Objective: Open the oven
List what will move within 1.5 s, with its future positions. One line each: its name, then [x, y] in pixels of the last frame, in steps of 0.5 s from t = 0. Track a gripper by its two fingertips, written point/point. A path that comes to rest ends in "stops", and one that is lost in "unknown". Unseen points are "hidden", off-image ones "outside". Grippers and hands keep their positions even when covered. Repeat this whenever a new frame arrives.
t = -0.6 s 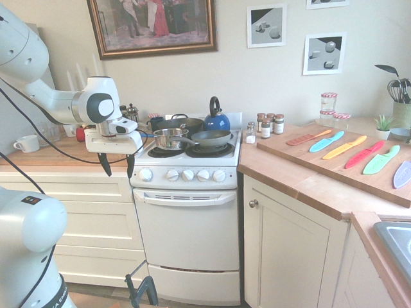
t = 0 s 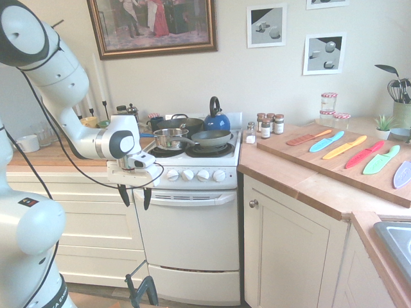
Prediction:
robot gripper: [128, 206]/[146, 210] [157, 200]/[174, 203] [161, 198]/[178, 200] [161, 200]/[179, 201]

